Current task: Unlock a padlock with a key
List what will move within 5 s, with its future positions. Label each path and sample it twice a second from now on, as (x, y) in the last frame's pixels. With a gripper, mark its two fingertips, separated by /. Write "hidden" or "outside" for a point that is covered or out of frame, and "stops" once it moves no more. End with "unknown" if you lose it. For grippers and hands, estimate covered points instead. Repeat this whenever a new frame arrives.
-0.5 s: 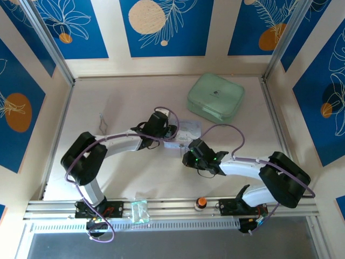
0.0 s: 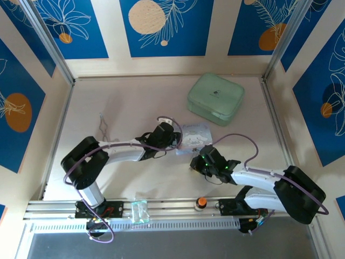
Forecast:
lavender tin box: (194, 139) (196, 137) (198, 135) (200, 133) (195, 133) (189, 132) (185, 132) (182, 131) (178, 131) stops
brass padlock with key: (194, 161) (197, 158) (200, 154) (203, 151) (203, 151) (204, 151) (202, 153) (199, 157) (196, 161) stops
left gripper: (182, 132)/(182, 147) (183, 131)/(186, 146) (185, 131)/(189, 145) (186, 131)/(192, 145) (181, 128)/(184, 143) (177, 125)/(176, 141) (172, 124)/(171, 140) (168, 124)/(168, 139) (164, 123)/(165, 139) (138, 126)/(146, 135) (106, 130)/(123, 130)
right gripper: (192, 167)/(197, 165) (194, 162)/(199, 160) (197, 157)/(201, 155) (199, 152)/(203, 149) (200, 153)/(204, 150) (201, 154)/(205, 151) (200, 156)/(204, 153) (197, 160)/(201, 157) (195, 163)/(199, 161) (209, 152)/(219, 151) (227, 137)/(244, 138)

